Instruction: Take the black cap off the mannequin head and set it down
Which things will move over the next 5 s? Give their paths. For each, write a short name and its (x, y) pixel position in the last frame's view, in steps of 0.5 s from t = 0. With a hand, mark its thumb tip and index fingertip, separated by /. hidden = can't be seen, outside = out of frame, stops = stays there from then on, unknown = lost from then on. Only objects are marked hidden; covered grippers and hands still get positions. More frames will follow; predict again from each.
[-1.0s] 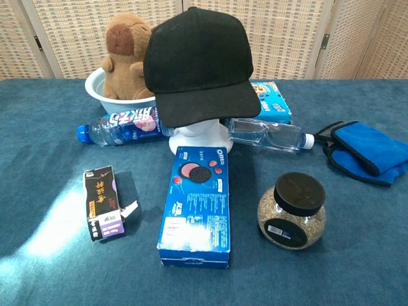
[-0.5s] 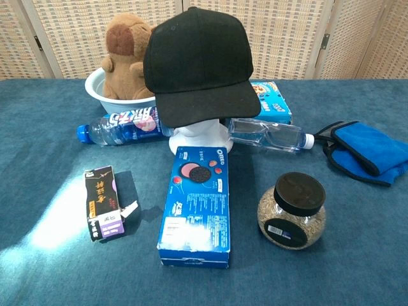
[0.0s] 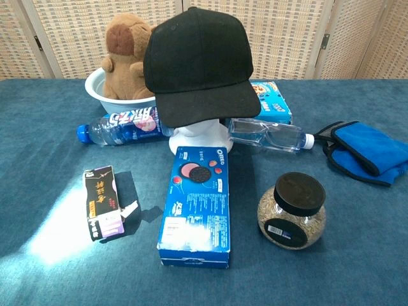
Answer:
black baseball cap: (201, 69) (201, 69) (201, 69) (201, 69) (201, 65) (200, 56) (200, 42) (200, 27) (207, 3) (251, 2) (330, 13)
right robot hand: outside (347, 144)/(303, 84) (262, 135)/(228, 89) (231, 131)/(205, 93) (215, 118)/(200, 92) (205, 96)/(199, 84) (207, 39)/(207, 28) (212, 0)/(212, 0) outside outside outside

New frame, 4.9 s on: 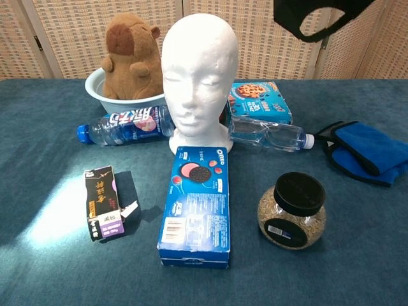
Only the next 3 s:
black baseball cap: (324, 4) (357, 48) (339, 86) (325, 99) (334, 108) (337, 115) (337, 115)
right robot hand: outside outside (372, 57)/(372, 49) (362, 114)/(353, 96) (389, 136)/(353, 69) (407, 150)/(384, 89) outside

